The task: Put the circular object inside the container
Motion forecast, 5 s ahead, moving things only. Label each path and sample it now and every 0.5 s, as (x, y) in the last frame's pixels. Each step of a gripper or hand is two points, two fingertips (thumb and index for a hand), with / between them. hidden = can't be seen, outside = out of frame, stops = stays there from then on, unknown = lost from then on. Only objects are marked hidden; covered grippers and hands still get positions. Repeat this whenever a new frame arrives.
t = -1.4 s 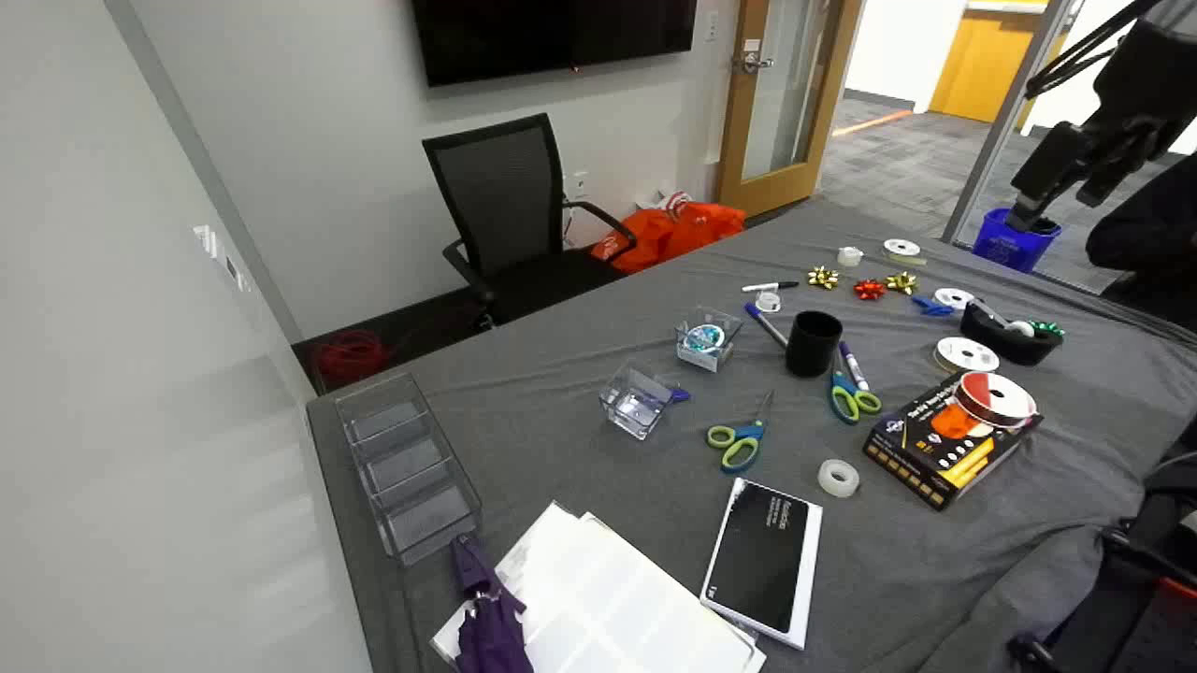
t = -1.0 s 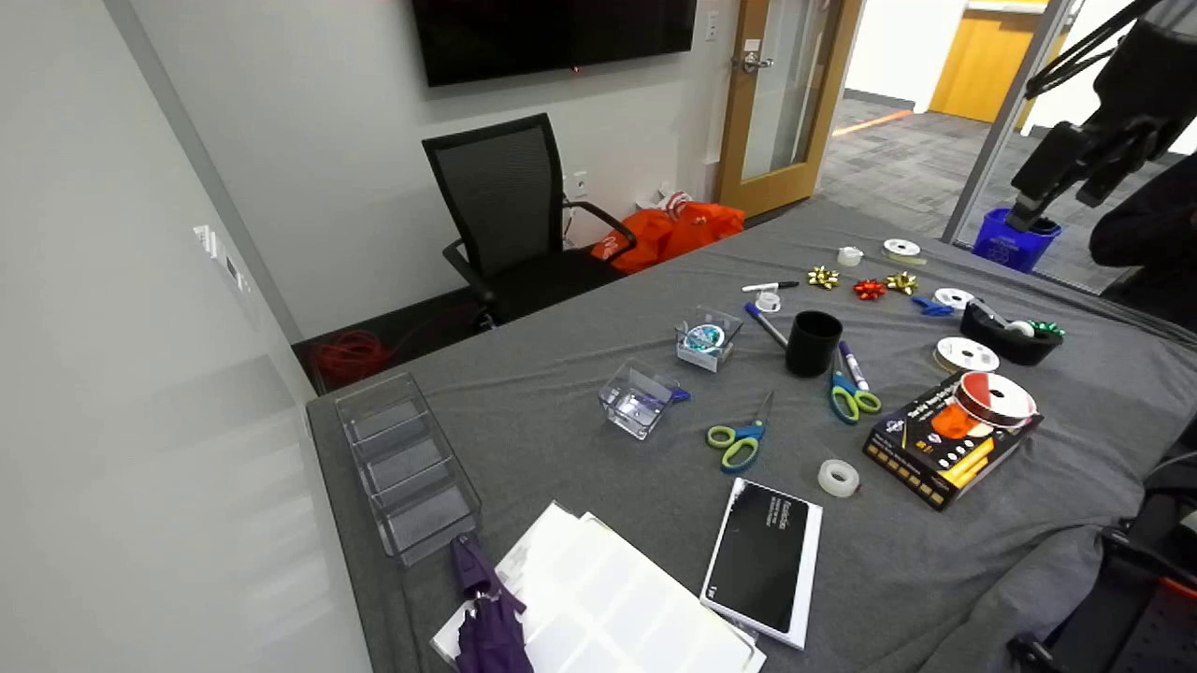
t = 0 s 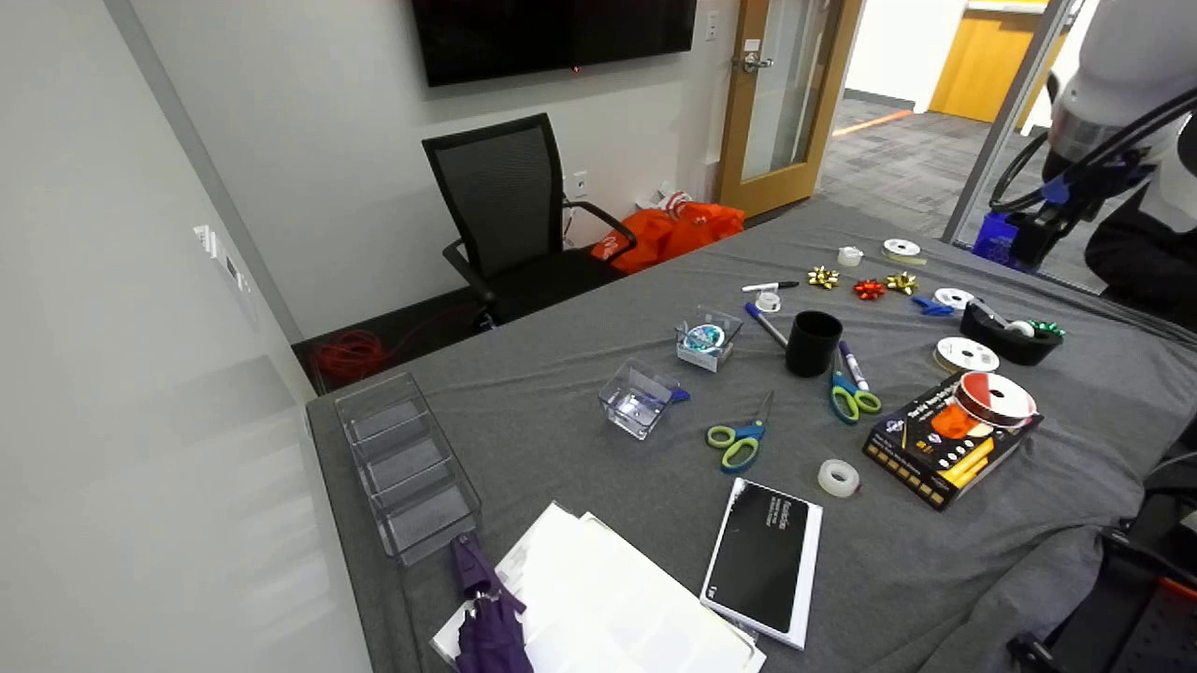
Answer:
human hand: outside outside outside outside outside (1186, 237)/(1190, 258) (1184, 242)/(1177, 263) (1185, 245)/(1171, 264) (1185, 237)/(1172, 259) (1183, 211)/(1172, 237) (1154, 180)/(1147, 204)
gripper: (1079, 214)/(1029, 262) (1048, 251)/(1007, 295) (1052, 264)/(1011, 308) (1043, 300)/(1001, 344) (1028, 362)/(985, 401) (1010, 371)/(967, 408) (1001, 364)/(959, 401) (992, 378)/(967, 398) (978, 386)/(975, 388) (978, 383)/(977, 384) (967, 370)/(966, 371)

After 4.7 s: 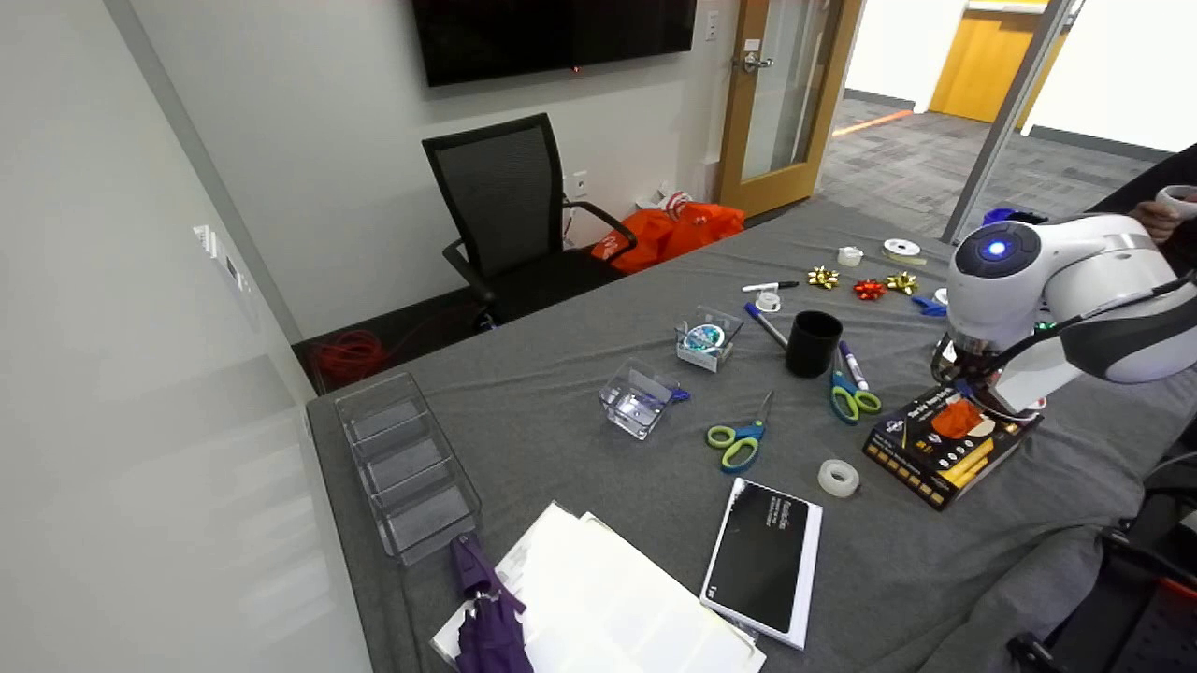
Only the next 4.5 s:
red ribbon spool: (999, 393) (973, 388) (900, 370) (828, 331) (815, 334) (722, 344) (658, 355) (633, 369) (637, 378) (640, 380)
human hand: (1182, 196)/(1171, 222) (1143, 174)/(1137, 196) outside outside (1167, 206)/(1154, 230) (1134, 223)/(1116, 242) (1127, 240)/(1107, 257) (1137, 255)/(1117, 270) (1150, 258)/(1134, 277) (1158, 266)/(1145, 286)
gripper: (978, 381)/(977, 382) (956, 366)/(955, 366) (886, 340)/(885, 340) (826, 295)/(825, 295) (821, 297)/(820, 297) (723, 313)/(722, 312) (652, 322)/(651, 321) (642, 343)/(642, 342) (653, 350)/(652, 349) (693, 368)/(668, 349)

